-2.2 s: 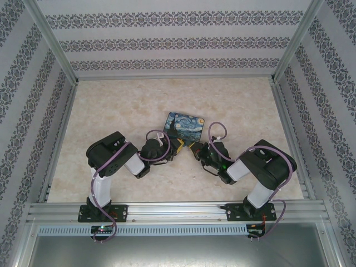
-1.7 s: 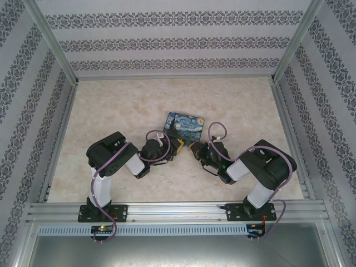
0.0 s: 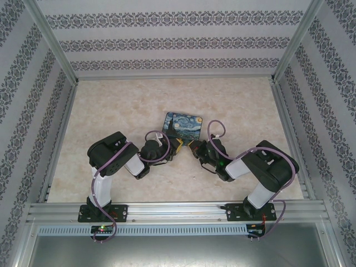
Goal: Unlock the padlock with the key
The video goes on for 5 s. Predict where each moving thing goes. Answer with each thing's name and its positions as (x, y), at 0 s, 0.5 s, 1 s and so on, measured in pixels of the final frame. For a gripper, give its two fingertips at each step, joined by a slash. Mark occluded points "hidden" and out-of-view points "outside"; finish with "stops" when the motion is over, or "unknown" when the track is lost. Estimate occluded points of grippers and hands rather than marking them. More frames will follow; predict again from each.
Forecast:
Starry Night tin box: (182, 128) (181, 127) (181, 127) (180, 127) (178, 125) (175, 123) (173, 121) (176, 122) (181, 124) (183, 125) (185, 125)
small blue padlock: (185, 142) (185, 142) (185, 141) (184, 141) (182, 138) (180, 135) (178, 133) (180, 134) (182, 135) (183, 137) (184, 137)
small silver key: (190, 144) (190, 143) (190, 142) (189, 142) (186, 140) (183, 137) (182, 135) (183, 136) (186, 140) (186, 142) hidden
robot's left gripper: (182, 143)/(182, 143) (181, 143)/(181, 142) (181, 142)/(181, 142) (181, 142)/(181, 141) (180, 140)/(180, 139) (177, 137)/(177, 137) (176, 136)/(176, 135) (179, 137)/(179, 137) (182, 139)/(183, 138) stops
robot's right gripper: (189, 144)/(189, 144) (189, 143)/(189, 143) (189, 143)/(189, 143) (188, 141)/(188, 142) (184, 138)/(184, 138) (181, 136)/(181, 136) (180, 134)/(180, 134) (180, 133)/(181, 138) (180, 139)/(183, 146) (184, 146)/(191, 150) (191, 146)/(200, 142)

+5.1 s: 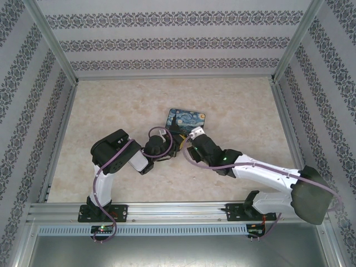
robot's right gripper: (192, 147)/(200, 142) (190, 150)/(195, 145) (189, 148)/(194, 144) (189, 144)/(192, 141) (190, 142)/(192, 141) (191, 142)/(191, 142) (189, 143)/(189, 143) (186, 140)/(190, 139) (186, 145)/(191, 143) (186, 144)/(191, 142) (189, 141)/(189, 141)

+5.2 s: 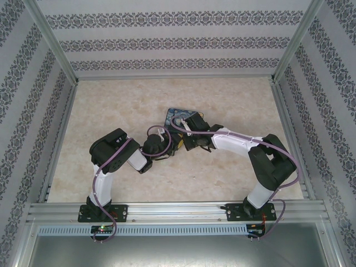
robot's left gripper: (183, 139)/(183, 138) (184, 140)/(184, 139) (184, 140)/(184, 139) (179, 149)/(183, 138) (174, 143)/(183, 131) (161, 115)/(175, 106) (157, 118)/(174, 112) (158, 120)/(174, 114) stops
robot's right gripper: (187, 140)/(188, 140) (185, 144)/(195, 144) (186, 136)/(195, 139) (189, 132)/(197, 135) (188, 124)/(195, 127) (191, 132)/(197, 134) (190, 137)/(195, 138) (189, 137)/(194, 138) (187, 137)/(192, 138) stops

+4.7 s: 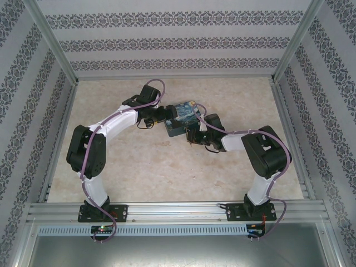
small blue padlock: (188, 135) (190, 136) (190, 136) (190, 135) (191, 133) (192, 129) (193, 127) (200, 119) (209, 113) (206, 126) (187, 146)
small silver key: (190, 143) (191, 144) (191, 144) (190, 144) (190, 142) (190, 137) (190, 135) (197, 125) (206, 118) (203, 132) (186, 153)
robot's left gripper: (158, 122)/(174, 116) (156, 123)/(173, 119) (157, 128)/(175, 128) (158, 128)/(176, 129) (159, 127)/(177, 128) (161, 127)/(177, 128) (163, 126)/(179, 128) (164, 126)/(180, 127) (164, 126)/(180, 127) (162, 127)/(180, 129) (159, 124)/(178, 125)
robot's right gripper: (188, 136)/(189, 137) (189, 138)/(190, 138) (190, 138)/(190, 138) (190, 138)/(190, 138) (192, 136)/(192, 136) (193, 131)/(193, 131) (195, 129)/(195, 129) (195, 126)/(195, 126) (210, 112)/(210, 112) (207, 128)/(207, 128) (178, 156)/(178, 156)

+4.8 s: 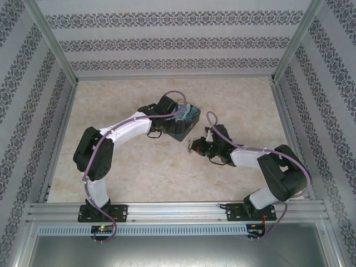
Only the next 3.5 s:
small blue padlock: (191, 144) (180, 150) (170, 156) stops
small silver key: (189, 151) (178, 157) (169, 164) stops
robot's left gripper: (161, 128)/(179, 130) (154, 120)/(173, 120) (152, 122)/(172, 122) (134, 115)/(154, 113) (102, 122)/(123, 119) (102, 129)/(122, 129) (105, 125)/(124, 125) (106, 125)/(125, 125)
robot's right gripper: (191, 146)/(191, 146) (162, 159)/(163, 159) (181, 149)/(187, 153) (225, 123)/(236, 134) (250, 120)/(267, 130) (237, 123)/(256, 127) (233, 120)/(252, 122) (234, 120)/(253, 121)

